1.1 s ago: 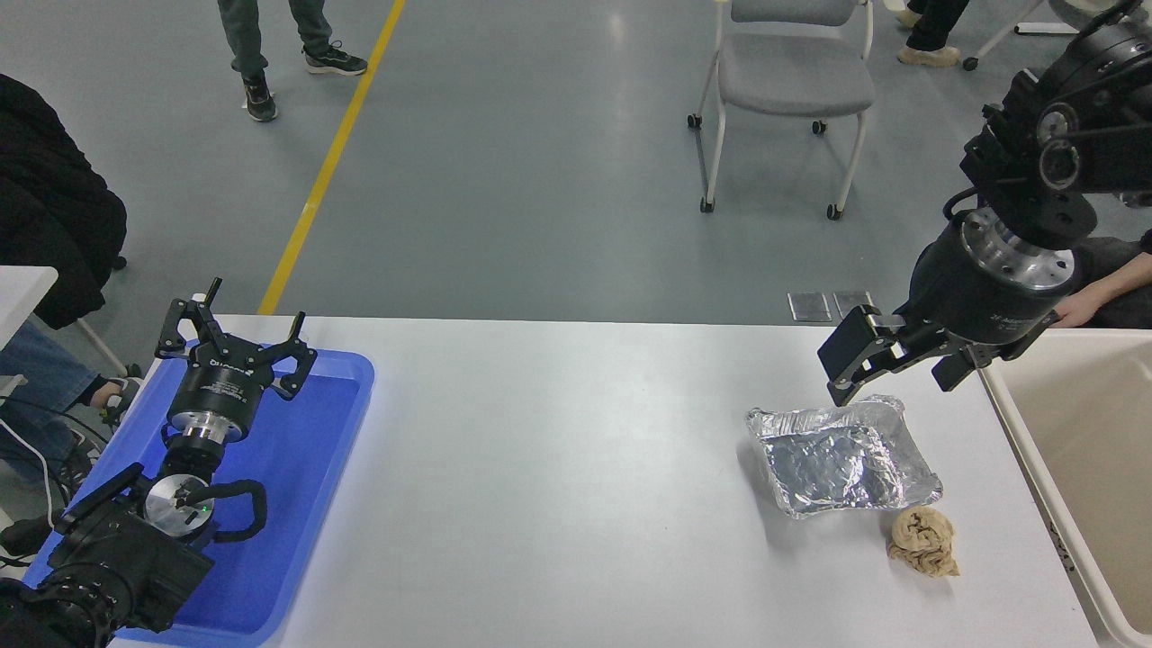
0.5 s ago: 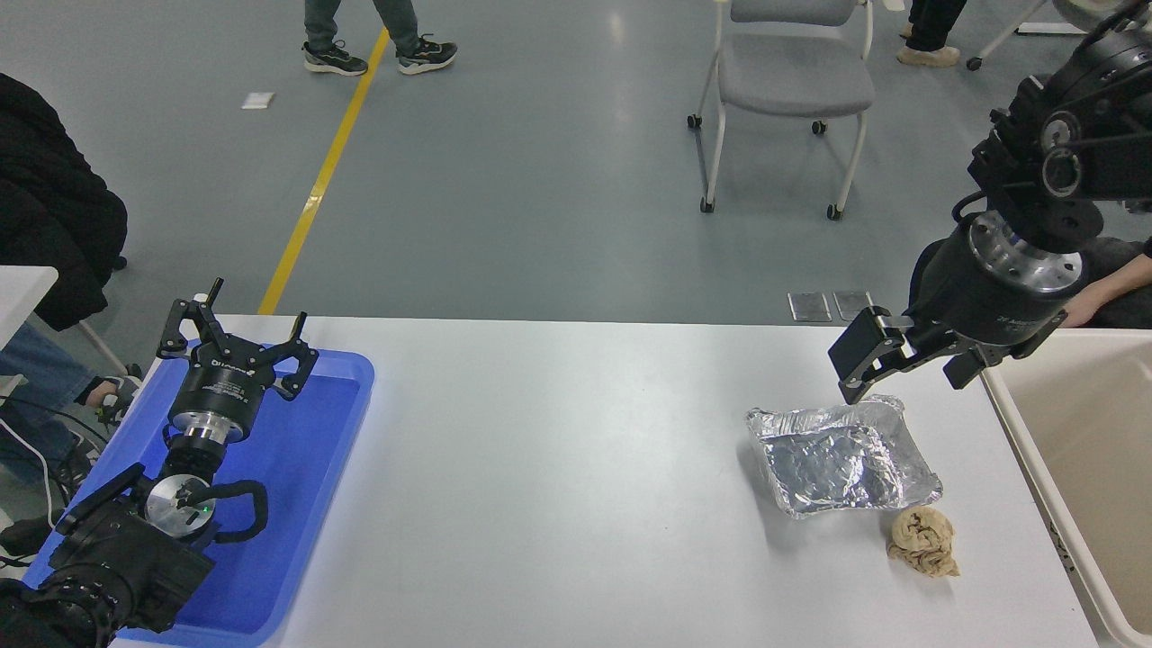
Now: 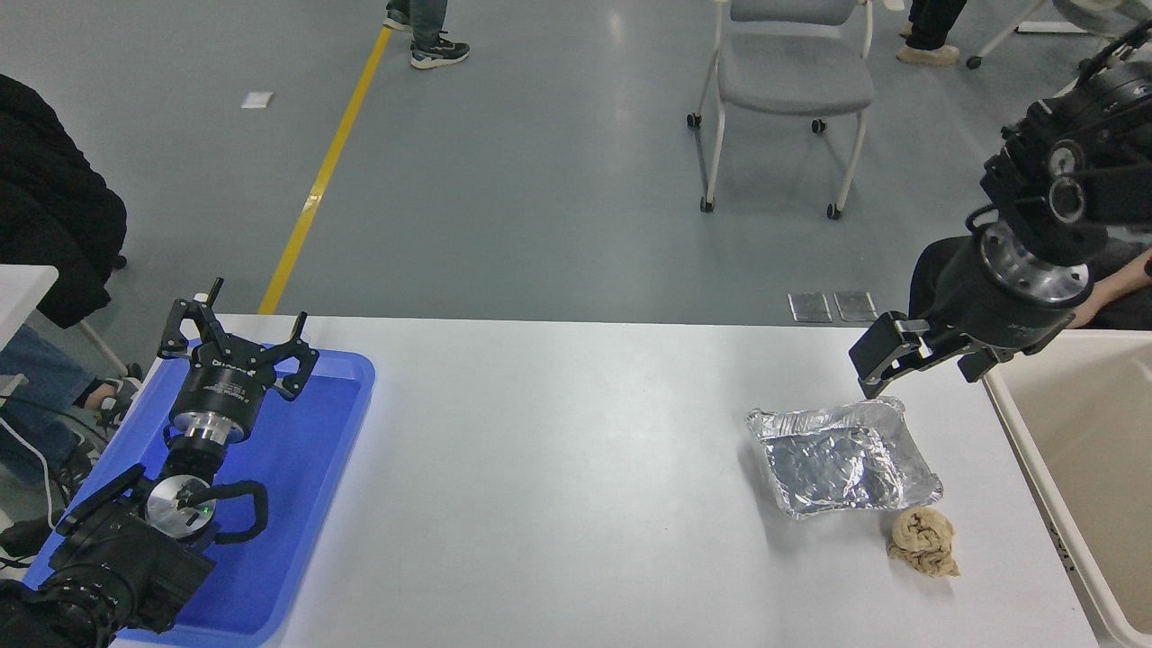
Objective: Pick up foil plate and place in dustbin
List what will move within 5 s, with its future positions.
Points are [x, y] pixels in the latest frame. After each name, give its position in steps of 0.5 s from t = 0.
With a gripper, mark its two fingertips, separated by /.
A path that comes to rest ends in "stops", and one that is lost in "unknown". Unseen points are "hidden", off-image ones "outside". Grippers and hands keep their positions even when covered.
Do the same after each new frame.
crinkled aluminium foil plate: [842, 457] [842, 457] [842, 457] [842, 457] [836, 447] [827, 418] [884, 331] [947, 252] [1023, 263] [1120, 320] [1138, 387]
robot's right gripper: [867, 386]/[961, 373] [912, 375]/[992, 355] [897, 429]/[968, 418] [888, 441]/[935, 439] [911, 446]/[911, 446] [895, 412]/[895, 412] [976, 284]/[976, 284] [1044, 198]/[1044, 198] [1125, 202]/[1125, 202] outside outside

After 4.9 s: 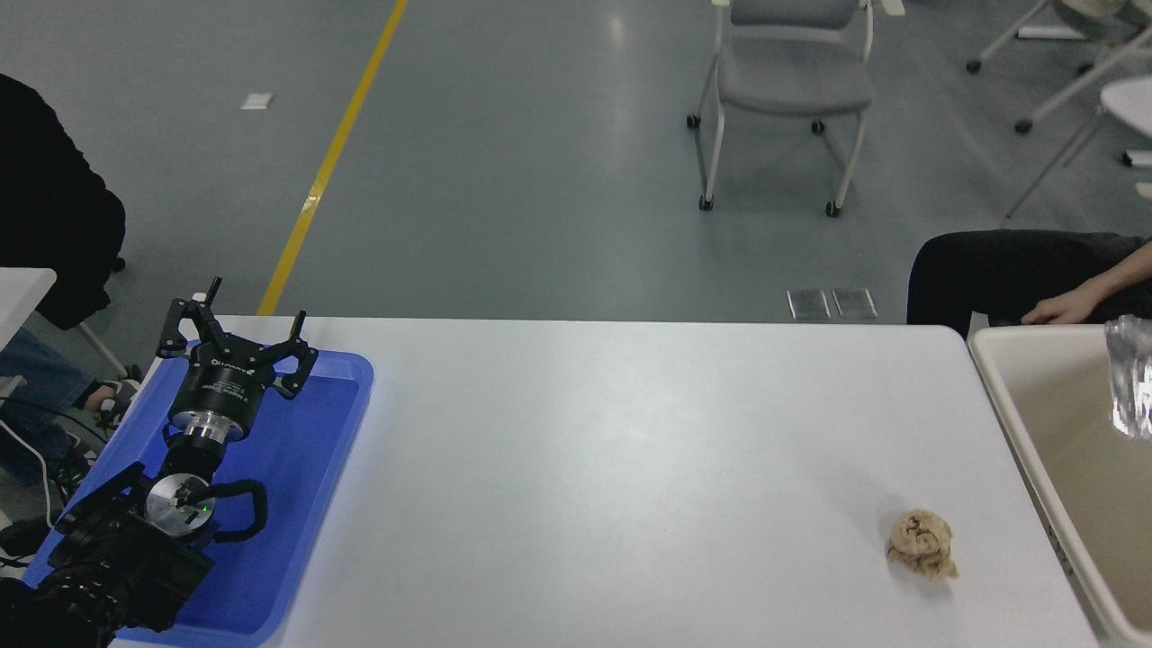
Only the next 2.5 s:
crinkled aluminium foil plate: [1145, 378] [1109, 424] [1095, 471] hidden hidden hidden
robot's right gripper: outside outside outside outside [987, 275]/[1072, 282] [826, 309]/[906, 299]

